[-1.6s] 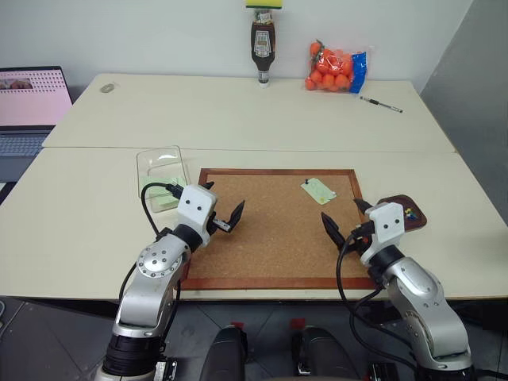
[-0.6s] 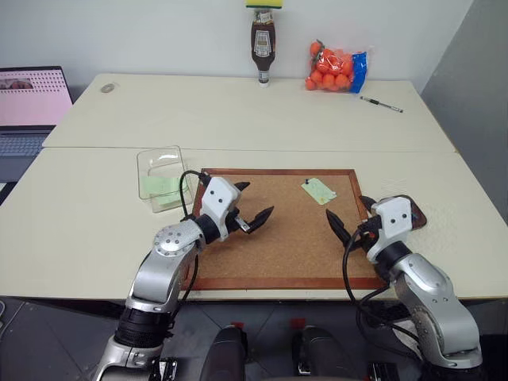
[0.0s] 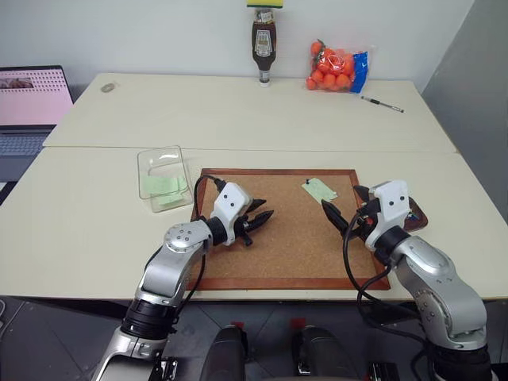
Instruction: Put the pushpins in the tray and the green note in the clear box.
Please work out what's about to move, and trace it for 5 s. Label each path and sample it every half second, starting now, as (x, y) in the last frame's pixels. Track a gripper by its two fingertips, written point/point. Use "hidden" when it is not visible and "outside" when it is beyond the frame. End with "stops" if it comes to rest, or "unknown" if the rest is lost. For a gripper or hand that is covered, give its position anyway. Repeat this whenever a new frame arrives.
left gripper: (267, 201)/(274, 210) (275, 212)/(279, 218) (283, 223)/(284, 225) (282, 226)/(283, 228) (283, 226)/(284, 228) (284, 226)/(285, 228) (283, 226)/(284, 229) (284, 226)/(285, 229) stops
right gripper: (321, 199)/(353, 187) (309, 189)/(337, 178) (296, 179)/(321, 169) (297, 180)/(312, 174) (304, 181)/(309, 178) (303, 180)/(309, 175) (299, 180)/(311, 175) (303, 183)/(308, 179) (316, 177)/(319, 174) (330, 171)/(333, 168) (369, 184)/(372, 182)

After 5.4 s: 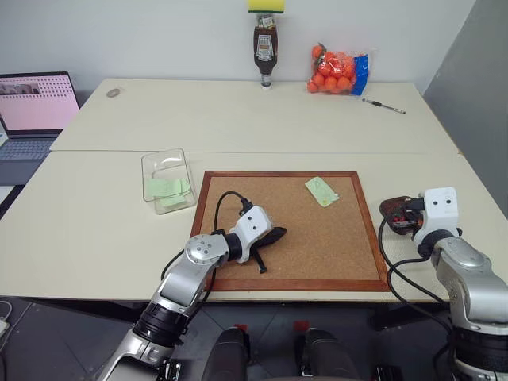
white pushpin: (337, 195) (337, 195) (337, 195) (337, 195) (337, 195) hidden hidden hidden hidden hidden (401, 214)
right gripper: (393, 209)/(395, 206) (389, 213)/(406, 203) (368, 206)/(385, 197) (342, 199)/(356, 192) (334, 196)/(342, 190) (337, 194)/(340, 191) (343, 182)/(345, 179) (395, 210)/(397, 208) (389, 212)/(405, 202) (354, 205)/(370, 197) (320, 201)/(335, 193)

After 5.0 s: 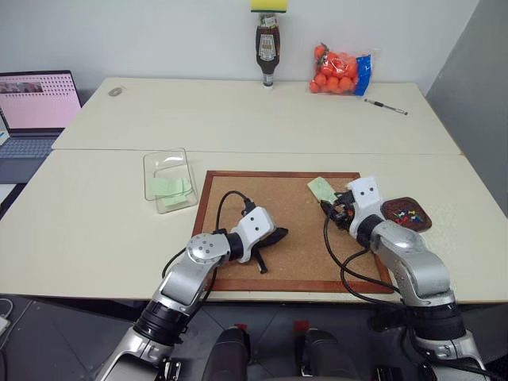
green paper note: (323, 192) (323, 192) (324, 191) (322, 176) (320, 169) (316, 169) (314, 170) (312, 174) (311, 177) (312, 182) (314, 187)
left gripper: (287, 229)/(288, 232) (287, 229)/(288, 232) (287, 229)/(288, 232) (286, 222)/(289, 226) (278, 198)/(287, 204) (301, 177)/(307, 180) (308, 170)/(311, 172) (305, 174)/(308, 176) (303, 176)/(306, 178) (304, 178)/(306, 180) (307, 181)/(310, 184)
right gripper: (320, 201)/(335, 193) (318, 202)/(329, 197) (323, 200)/(325, 198) (320, 185)/(322, 183) (318, 179)/(320, 177) (315, 180)/(317, 178) (312, 179)/(315, 176) (311, 177)/(313, 174) (313, 171)/(315, 169) (342, 169)/(345, 167) (399, 208)/(403, 205)

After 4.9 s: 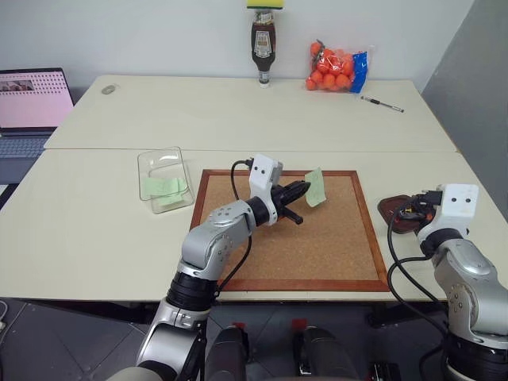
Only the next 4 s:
green paper note: (315, 187) (312, 185) (309, 184) (217, 143) (153, 146) (161, 170) (163, 184) (161, 185) (159, 187)
left gripper: (308, 182)/(311, 184) (305, 180)/(308, 182) (302, 179)/(305, 181) (210, 141)/(213, 143) (148, 142)/(152, 142) (150, 159)/(160, 159) (128, 161)/(167, 157) (189, 166)/(222, 173) (249, 180)/(276, 198)
right gripper: (399, 209)/(402, 206) (397, 207)/(407, 200) (395, 206)/(409, 199) (315, 185)/(327, 172) (255, 199)/(261, 182) (248, 195)/(255, 178) (248, 183)/(256, 166) (289, 182)/(301, 171) (329, 187)/(345, 183)

